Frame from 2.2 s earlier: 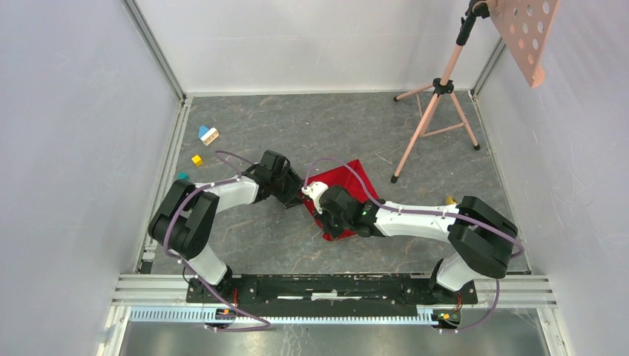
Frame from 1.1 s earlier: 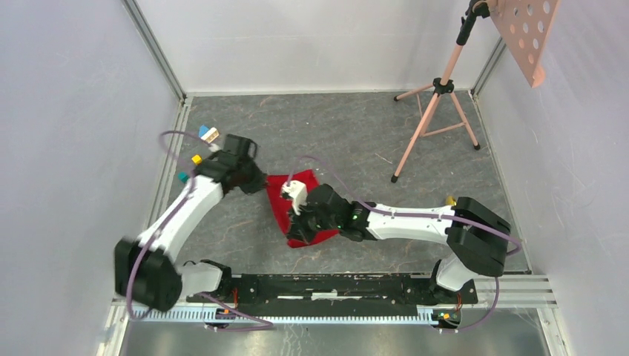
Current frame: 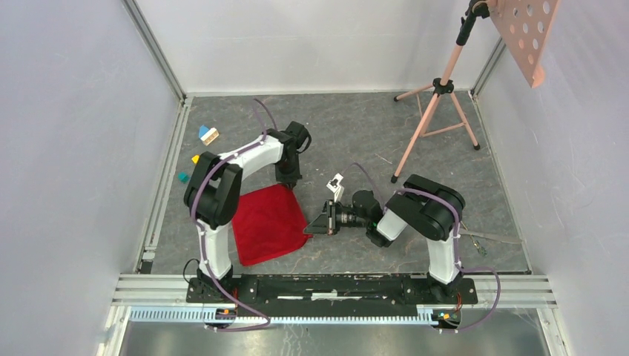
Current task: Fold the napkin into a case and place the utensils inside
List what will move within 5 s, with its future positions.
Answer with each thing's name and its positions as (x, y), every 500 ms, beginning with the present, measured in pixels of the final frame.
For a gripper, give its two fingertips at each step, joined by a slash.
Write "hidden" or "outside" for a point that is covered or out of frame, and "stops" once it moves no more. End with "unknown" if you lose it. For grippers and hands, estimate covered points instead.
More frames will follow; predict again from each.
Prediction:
red cloth napkin: (269, 224) (272, 225) (274, 226) (274, 226) (274, 226) (276, 226) (285, 228) (294, 225) (301, 218) (305, 214) (311, 213)
robot's left gripper: (290, 188)/(290, 188) (284, 177)/(308, 172) (272, 188)/(297, 183) (270, 198)/(294, 193) (275, 200)/(298, 194) (276, 200)/(298, 193) (277, 200)/(299, 193) (304, 199)/(321, 189) (320, 182)/(333, 171) (323, 181)/(337, 170) (326, 174)/(341, 163)
robot's right gripper: (303, 232)/(303, 232) (314, 239)/(323, 233) (329, 235)/(345, 223) (322, 230)/(339, 218) (307, 241)/(322, 232) (313, 246)/(318, 243) (323, 240)/(323, 240) (342, 231)/(342, 231) (347, 228)/(347, 228) (349, 227)/(349, 227) (357, 219)/(357, 219)

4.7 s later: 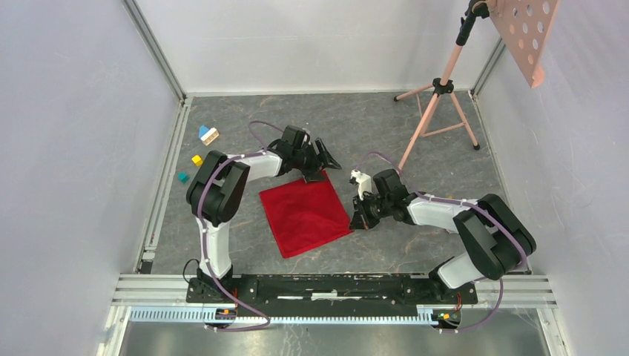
red cloth napkin: (306, 213) (315, 213) stops
robot's left gripper: (326, 178)/(340, 167) (319, 171)/(337, 160) (280, 195)/(298, 182) (272, 205)/(292, 192) (270, 206)/(290, 194) (265, 197)/(285, 184) (262, 191)/(283, 181) (262, 198)/(283, 188) (242, 192)/(264, 182) (231, 191)/(254, 179) (232, 191)/(254, 179)
robot's right gripper: (351, 226)/(351, 226) (362, 217)/(369, 214) (340, 207)/(344, 205) (348, 221)/(351, 219) (348, 216)/(353, 214) (351, 217)/(359, 213) (340, 218)/(351, 210) (347, 219)/(360, 212) (306, 244)/(320, 226) (313, 262)/(321, 250) (316, 256)/(316, 255)

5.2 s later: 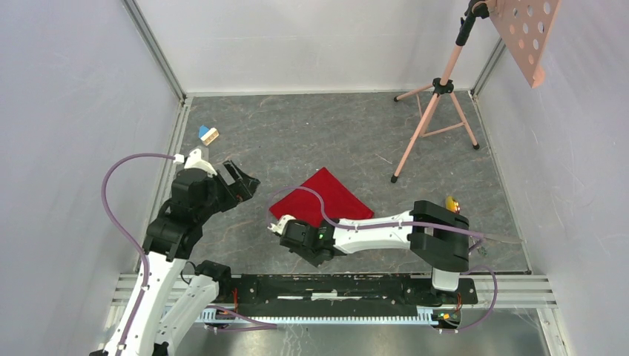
robot's left gripper: (234, 191)/(257, 180) (260, 214)/(279, 199) (255, 207)/(273, 191) (239, 200)/(261, 186) (238, 200)/(260, 186) (240, 202)/(262, 189) (265, 226)/(283, 209) (279, 224)/(292, 206) (283, 215)/(290, 205) (276, 210)/(276, 210) (284, 200)/(284, 200)
robot's right gripper: (315, 254)/(315, 254) (316, 249)/(316, 249) (306, 256)/(316, 242) (315, 258)/(323, 248) (316, 256)/(322, 249) (319, 249)/(319, 249) (320, 243)/(320, 243) (319, 239)/(319, 239) (319, 237)/(319, 237) (322, 248)/(322, 248) (321, 253)/(321, 253)

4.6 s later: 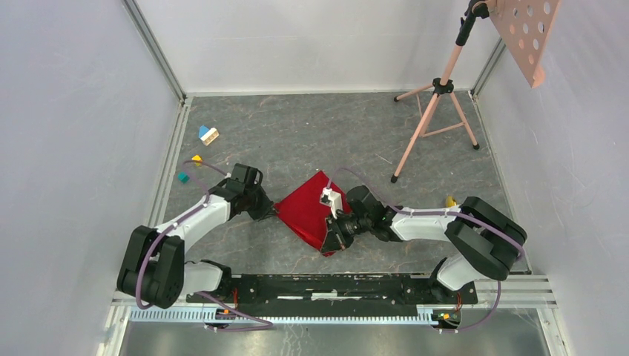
robot's left gripper: (277, 211)/(277, 211) (286, 200)/(286, 200) (284, 199)/(284, 199) (281, 204)/(281, 204) (259, 211)/(281, 200) (228, 193)/(255, 181) (231, 198)/(257, 187) (235, 202)/(261, 191) (244, 211)/(269, 200) (271, 237)/(287, 218) (278, 226)/(290, 210)
robot's right gripper: (322, 251)/(322, 251) (323, 253)/(323, 253) (322, 259)/(329, 248) (300, 254)/(314, 231) (291, 251)/(303, 235) (289, 262)/(303, 246) (292, 262)/(306, 247) (297, 260)/(307, 250) (303, 250)/(303, 250) (306, 245)/(306, 245) (310, 245)/(310, 245)

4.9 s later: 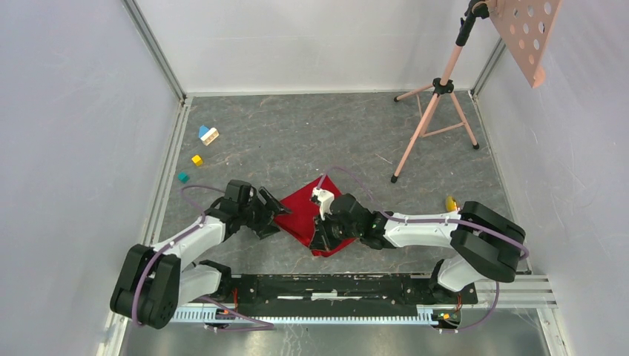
red cloth napkin: (317, 216) (317, 215) (319, 216) (315, 219) (307, 225) (315, 224) (320, 225) (322, 226) (324, 227) stops
robot's left gripper: (278, 228)/(290, 211) (274, 219)/(285, 206) (276, 212)/(279, 209) (269, 209)/(269, 209) (265, 211)/(265, 211) (277, 205)/(277, 205) (291, 205)/(291, 205) (295, 203)/(295, 203) (298, 203)/(298, 203) (300, 197)/(312, 197) (286, 201)/(299, 199)
robot's right gripper: (310, 246)/(310, 246) (311, 242)/(311, 242) (312, 243)/(312, 243) (308, 249)/(308, 249) (306, 258)/(306, 258) (315, 256)/(315, 256) (319, 257)/(319, 257) (321, 256)/(328, 243) (312, 243)/(321, 234) (323, 238)/(323, 238) (325, 240)/(325, 240)

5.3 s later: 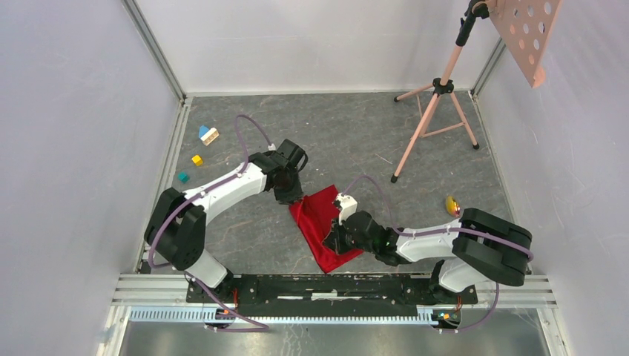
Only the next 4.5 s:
red cloth napkin: (329, 228) (330, 228) (332, 227) (332, 225) (333, 223) (335, 215) stops
robot's left gripper: (294, 202)/(301, 201) (305, 205)/(307, 205) (306, 207)/(306, 207) (306, 206)/(306, 206) (306, 206)/(306, 206) (307, 205)/(307, 205) (308, 200)/(308, 200) (303, 188)/(313, 186) (304, 206)/(306, 205) (303, 206)/(303, 206)
robot's right gripper: (323, 242)/(323, 242) (326, 243)/(326, 243) (322, 233)/(330, 228) (296, 231)/(298, 228) (312, 249)/(315, 245) (331, 256)/(334, 252) (337, 254)/(341, 248) (341, 235)/(345, 232) (340, 238)/(344, 235) (340, 252)/(342, 249)

